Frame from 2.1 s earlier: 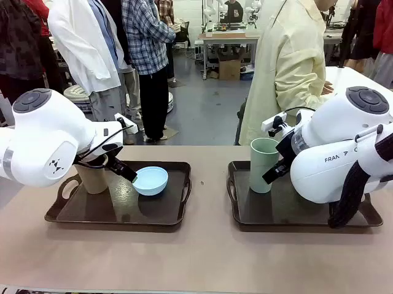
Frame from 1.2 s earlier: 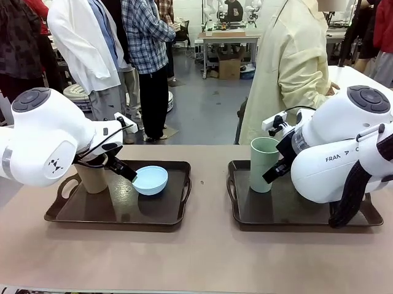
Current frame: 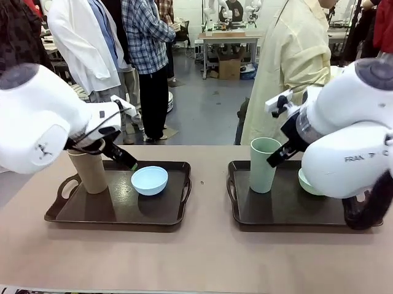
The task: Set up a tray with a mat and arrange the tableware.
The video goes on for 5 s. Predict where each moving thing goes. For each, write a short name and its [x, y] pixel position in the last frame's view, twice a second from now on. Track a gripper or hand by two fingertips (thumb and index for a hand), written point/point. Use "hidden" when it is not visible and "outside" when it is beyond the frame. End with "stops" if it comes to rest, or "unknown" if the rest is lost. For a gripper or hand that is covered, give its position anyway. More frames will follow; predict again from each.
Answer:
beige cloth mat: hidden [325, 92] [320, 95] [312, 99] [301, 104] [282, 111] [279, 121] [288, 130] [289, 132] [287, 131] [276, 122]
hand on the left: outside outside outside outside [292, 97]/[288, 105] [264, 103]/[263, 111] [256, 111]/[253, 120] [265, 121]/[259, 130] [267, 123]/[260, 131] [265, 120]/[258, 129] [254, 111]/[250, 120]
hand on the right: outside [326, 75]/[327, 81] [322, 79]/[323, 84] [315, 84]/[318, 89] [306, 91]/[311, 94] [295, 99]/[298, 103] [297, 110]/[304, 115] [307, 117]/[316, 125] [308, 119]/[317, 127] [307, 118]/[317, 126] [293, 111]/[302, 120]
robot's left gripper: [133, 168]/[112, 155] [110, 179]/[86, 167] [91, 150]/[70, 153] [66, 118]/[58, 139] [49, 129]/[42, 153] [46, 140]/[35, 161] [47, 143]/[35, 163] stops
robot's right gripper: [296, 147]/[272, 163] [333, 157]/[301, 174] [369, 139]/[337, 135] outside outside outside stops

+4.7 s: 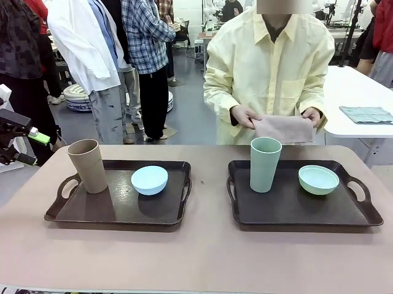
beige cloth mat: [284, 129] [271, 118] [272, 110] [282, 102] [286, 101] [273, 115] [276, 113] [272, 114] [269, 115] [275, 115] [276, 115]
hand on the left: [261, 118]/[255, 127] [249, 107]/[247, 115] [269, 85]/[276, 91] [267, 83]/[272, 91] [262, 95]/[267, 106] [278, 91]/[277, 97] [278, 85]/[276, 92] [278, 87]/[276, 93] [279, 88]/[277, 93] [268, 89]/[266, 95] [244, 90]/[238, 94]
hand on the right: [303, 116]/[313, 124] [286, 108]/[295, 118] [283, 115]/[283, 128] [297, 101]/[292, 114] [304, 90]/[300, 101] [288, 89]/[284, 98] [283, 86]/[280, 97] [284, 87]/[279, 98] [285, 89]/[278, 98] [294, 89]/[287, 97] [321, 89]/[315, 100]
robot's left gripper: [46, 143]/[34, 163] [48, 142]/[36, 162] [91, 107]/[76, 118] [144, 106]/[127, 102] [185, 133]/[169, 125] [183, 127]/[167, 118] [206, 139]/[197, 127] [225, 150]/[226, 131] [227, 152]/[230, 134] [229, 158]/[231, 142] [240, 163]/[242, 149]
robot's right gripper: outside outside outside/[381, 142] [386, 166]/[355, 150] [375, 173]/[344, 157] [373, 173]/[342, 157] [355, 175]/[324, 162] [353, 172]/[321, 164] [353, 172]/[321, 164] [346, 175]/[316, 169] [349, 176]/[320, 172]

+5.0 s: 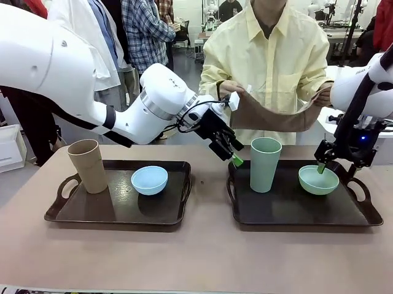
tall green cup: [265, 165] [265, 165] [265, 165] [265, 165] [267, 163] [268, 163] [268, 162] [269, 157] [271, 150] [273, 135] [275, 119]
light green bowl: [319, 179] [319, 179] [319, 179] [319, 179] [319, 179] [319, 179] [318, 179] [320, 175] [323, 170] [330, 160] [338, 150]
beige cloth mat: [276, 115] [272, 107] [259, 93] [263, 95] [270, 105] [273, 112] [271, 116] [274, 113] [277, 108] [274, 97] [271, 85]
hand on the left: [244, 90]/[238, 94] [239, 72]/[236, 78] [247, 40]/[247, 48] [274, 38]/[281, 36] [282, 55]/[281, 61] [283, 67]/[280, 76] [278, 75]/[280, 82] [262, 73]/[264, 79] [244, 68]/[246, 74] [233, 54]/[235, 60] [224, 37]/[226, 43]
hand on the right: [321, 89]/[315, 100] [320, 97]/[315, 104] [308, 110]/[301, 118] [287, 103]/[283, 116] [286, 72]/[282, 79] [289, 70]/[286, 76] [283, 74]/[282, 80] [298, 71]/[297, 78] [319, 67]/[317, 73] [328, 51]/[325, 58] [333, 32]/[329, 40]
robot's left gripper: [240, 163]/[242, 149] [245, 168]/[246, 154] [250, 169]/[250, 154] [256, 168]/[254, 153] [262, 168]/[261, 152] [267, 167]/[266, 158] [267, 167]/[267, 157] [267, 164]/[267, 159] [268, 161]/[267, 147] [274, 122]/[272, 105] [273, 120]/[271, 102]
robot's right gripper: [349, 176]/[320, 172] [350, 181]/[321, 177] [349, 181]/[321, 177] [349, 181]/[320, 178] [348, 182]/[320, 179] [341, 184]/[325, 182] [338, 186]/[327, 184] [333, 185]/[332, 185] [337, 177]/[336, 177] [359, 149]/[357, 148] [362, 146]/[360, 146]

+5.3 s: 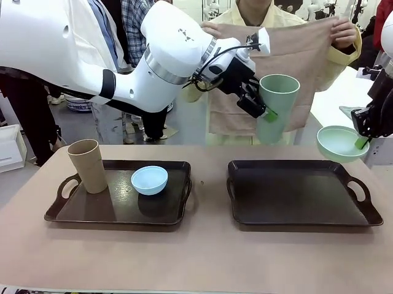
tall green cup: [276, 108] [276, 108] [276, 108] [276, 108] [276, 108] [276, 108] [276, 108] [276, 108] [276, 109] [275, 121] [271, 150]
light green bowl: [343, 143] [343, 143] [343, 143] [343, 143] [343, 143] [343, 143] [343, 143] [343, 143] [343, 145] [338, 155] [328, 176]
beige cloth mat: [268, 78] [274, 101] [288, 135] [299, 158] [304, 187] [305, 206] [304, 202] stops
hand on the left: [218, 26]/[220, 33] [218, 65]/[219, 72] [231, 118]/[229, 125] [237, 153]/[240, 161] [241, 189]/[239, 197] [232, 185]/[224, 198] [231, 156]/[225, 161] [228, 143]/[223, 147] [224, 132]/[221, 138] outside outside
hand on the right: [336, 21]/[332, 29] [341, 54]/[337, 60] [359, 112]/[356, 119] [378, 149]/[375, 158] [387, 187]/[391, 198] [365, 186]/[382, 204] [349, 153]/[357, 161] [331, 138]/[333, 143] [313, 125]/[308, 130] outside outside
robot's left gripper: [274, 118]/[272, 100] [274, 118]/[272, 100] [274, 118]/[272, 100] [274, 118]/[272, 100] [274, 118]/[272, 100] [274, 118]/[272, 100] [274, 118]/[272, 100] [274, 118]/[272, 100] [274, 118]/[272, 100] [273, 126]/[272, 109] [270, 158]/[269, 143]
robot's right gripper: [361, 147]/[360, 147] [361, 147]/[360, 146] [361, 147]/[360, 146] [361, 147]/[360, 146] [361, 147]/[360, 146] [361, 147]/[360, 146] [361, 147]/[360, 146] [361, 147]/[360, 146] [361, 147]/[360, 146] [357, 164]/[355, 164] [343, 186]/[342, 185]

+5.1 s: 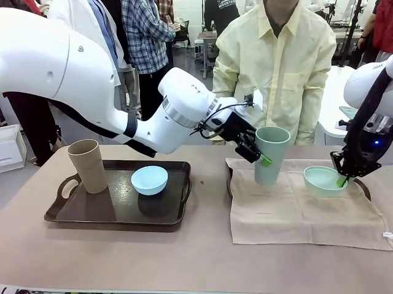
tall green cup: [270, 156] [268, 162] [270, 166] [270, 169] stops
blue cloth mat: [368, 115] [368, 115] hidden hidden hidden hidden hidden [367, 114] [352, 109] [330, 105] [309, 105]
hand on the left: outside outside outside outside outside outside outside outside [352, 104]/[353, 113] [337, 101]/[338, 110] [306, 97]/[303, 106]
hand on the right: outside outside [279, 140]/[279, 145] [288, 126]/[285, 131] [306, 112]/[302, 117] [327, 103]/[326, 109] [348, 95]/[349, 101] outside [337, 92]/[339, 97] [326, 90]/[328, 94] [314, 90]/[318, 94]
robot's left gripper: [269, 162]/[268, 147] [266, 170]/[266, 154] [267, 174]/[268, 157] [267, 178]/[269, 160] [265, 177]/[266, 159] [252, 182]/[251, 168] [220, 177]/[220, 165] [201, 152]/[191, 141] [196, 138]/[178, 124] stops
robot's right gripper: [342, 186]/[341, 185] [340, 188]/[338, 188] [336, 190]/[334, 190] [339, 190]/[331, 188] [348, 187]/[327, 183] [360, 173]/[336, 169] [376, 167]/[344, 164] [381, 158]/[349, 157] [382, 155]/[350, 154] stops

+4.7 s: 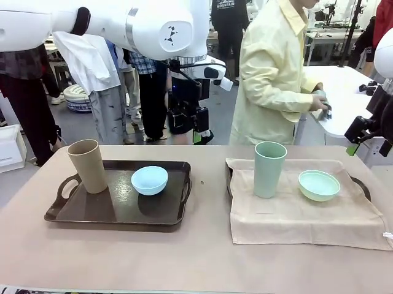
blue cloth mat: [321, 105] [301, 105] [252, 104] [202, 103] [164, 106] [142, 114] [127, 120] [134, 121] stops
hand on the left: [327, 99]/[327, 108] [292, 96]/[287, 105] [243, 93]/[239, 100] [195, 90]/[190, 95] [156, 91]/[151, 95] [131, 99]/[128, 103] [111, 106]/[109, 110] [114, 110]/[108, 116] [112, 111]/[106, 117] stops
hand on the right: [318, 88]/[321, 92] [312, 91]/[316, 94] [263, 94]/[266, 99] [214, 98]/[216, 104] [177, 104]/[178, 110] [158, 112]/[160, 118] [145, 117]/[148, 123] [155, 113]/[160, 121] [156, 114]/[161, 121] [152, 113]/[157, 121] [154, 110]/[159, 116]
robot's left gripper: [196, 141]/[179, 127] [196, 141]/[179, 127] [195, 139]/[177, 126] [157, 122]/[135, 117] [107, 91]/[86, 98] [65, 90]/[52, 110] [39, 100]/[24, 122] [36, 104]/[23, 130] outside stops
robot's right gripper: [382, 154]/[351, 153] [382, 154]/[351, 153] [383, 154]/[351, 153] outside/[367, 143] outside/[386, 120] outside outside outside outside outside outside

